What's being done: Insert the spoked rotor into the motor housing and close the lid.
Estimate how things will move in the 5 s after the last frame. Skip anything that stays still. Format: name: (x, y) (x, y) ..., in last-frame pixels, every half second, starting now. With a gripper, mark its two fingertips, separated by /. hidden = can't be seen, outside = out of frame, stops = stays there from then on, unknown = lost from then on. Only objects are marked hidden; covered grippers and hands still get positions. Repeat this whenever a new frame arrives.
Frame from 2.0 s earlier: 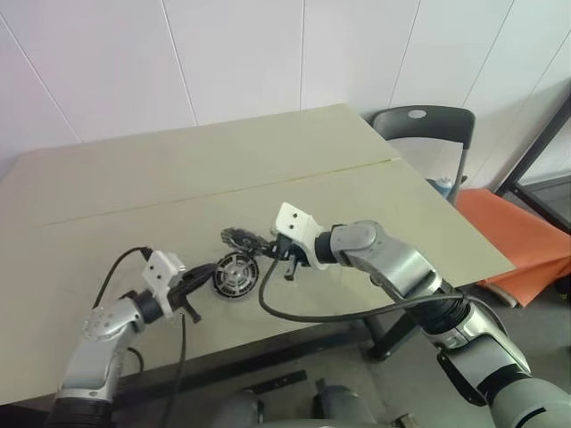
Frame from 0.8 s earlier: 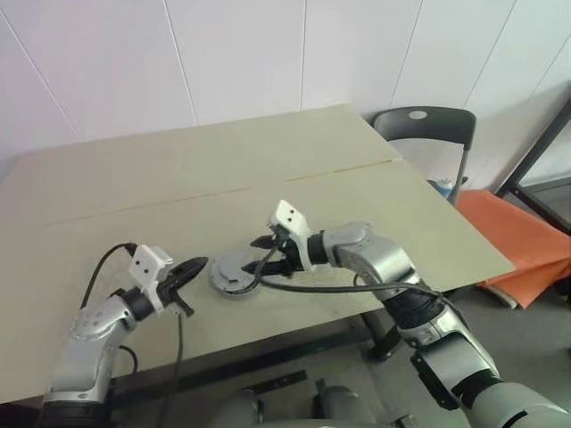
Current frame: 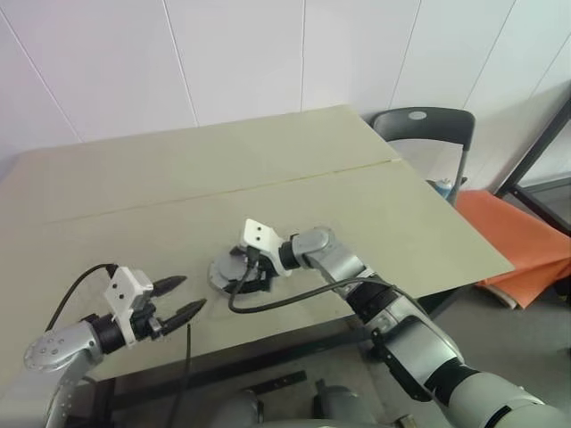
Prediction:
left gripper: (186, 277)/(207, 300) (188, 276)/(208, 296) (194, 281)/(201, 288) (198, 285)/(200, 287) (199, 288)/(201, 291) (198, 294)/(200, 296) (199, 297)/(201, 299) (200, 295)/(202, 297) (201, 292)/(202, 295) (203, 290)/(205, 292) (221, 267)/(222, 270)

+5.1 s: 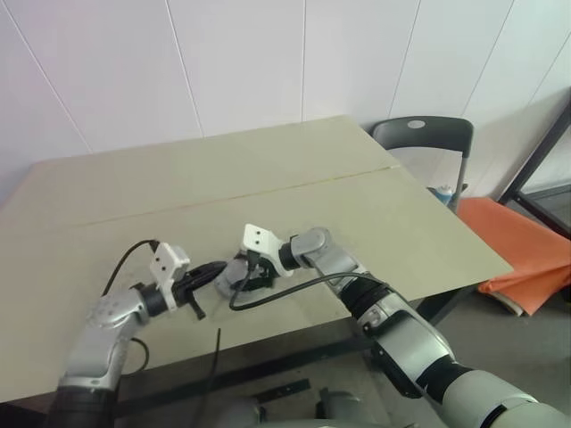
gray round lid: (240, 277) (242, 277) (242, 277) (240, 277) (238, 278) (236, 279) (230, 282) stops
round motor housing: (241, 281) (242, 281) (242, 281) (240, 282) (238, 282) (236, 283) (231, 285) stops
left gripper: (225, 262)/(227, 265) (238, 261)/(239, 264) (239, 262)/(240, 265) (240, 263)/(241, 266) (235, 267)/(236, 271) (231, 271)/(232, 274) stops
right gripper: (235, 258)/(230, 287) (238, 257)/(229, 287) (245, 253)/(234, 282) (269, 261)/(258, 279) (260, 267)/(271, 275) (242, 271)/(265, 278) (236, 272)/(257, 279) (246, 270)/(258, 273) (239, 277)/(259, 281) (231, 277)/(256, 283) (226, 278)/(252, 284)

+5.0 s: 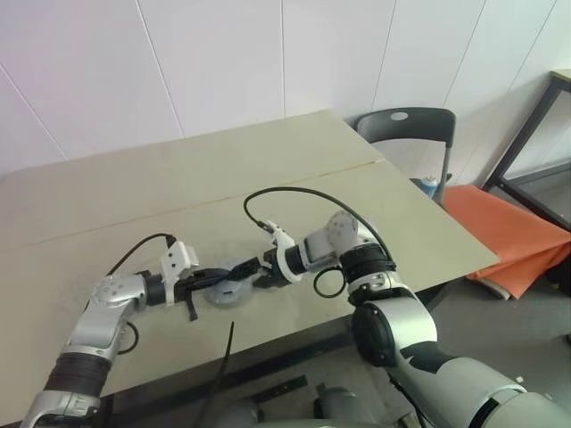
gray round lid: (228, 282) (221, 281) (220, 280) (217, 276) (216, 271) (215, 266) (208, 242) (205, 231) (204, 227) stops
round motor housing: (229, 285) (222, 285) (221, 284) (219, 281) (218, 276) (217, 271) (210, 248) (207, 236) (205, 232) stops
left gripper: (229, 271)/(230, 274) (222, 264)/(223, 267) (221, 263)/(222, 266) (208, 250)/(210, 253) (193, 241)/(195, 243) (178, 233)/(180, 235) (178, 240)/(180, 243) (177, 243)/(178, 249) (179, 229)/(178, 246) (182, 228)/(181, 248) (194, 226)/(194, 248)
right gripper: (226, 278)/(252, 284) (235, 277)/(244, 281) (235, 276)/(244, 280) (231, 270)/(241, 275) (229, 262)/(240, 267) (228, 252)/(238, 259) (224, 232)/(234, 241) (222, 222)/(232, 232) (221, 218)/(231, 227) stops

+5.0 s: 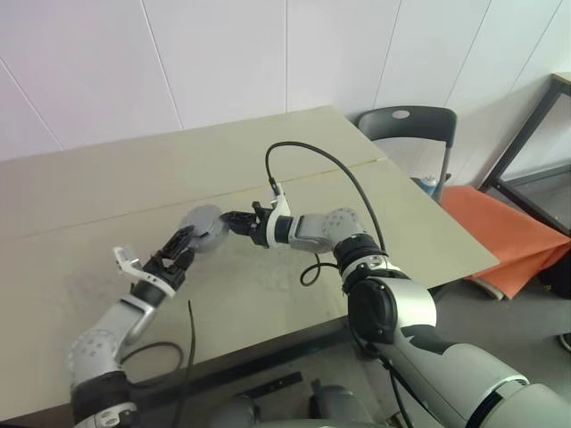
gray round lid: (204, 226) (203, 225) (208, 224) (164, 210) (95, 234) (78, 248) (79, 252) (81, 254) (93, 251) stops
round motor housing: (205, 231) (204, 229) (210, 228) (166, 213) (97, 238) (80, 252) (81, 256) (82, 258) (94, 255) stops
left gripper: (194, 226)/(194, 248) (196, 215)/(195, 235) (199, 218)/(201, 233) (154, 205)/(157, 219) (87, 228)/(93, 241) (72, 241)/(78, 254) (76, 244)/(84, 257) (82, 245)/(93, 258) (100, 239)/(133, 240) (152, 229)/(189, 234) (181, 224)/(212, 240)
right gripper: (219, 217)/(230, 227) (219, 215)/(229, 226) (216, 208)/(227, 224) (215, 197)/(230, 218) (209, 195)/(225, 215) (204, 192)/(222, 212) (203, 194)/(222, 213) (203, 198)/(222, 216) (218, 216)/(230, 226) (259, 217)/(256, 222) (277, 209)/(262, 225)

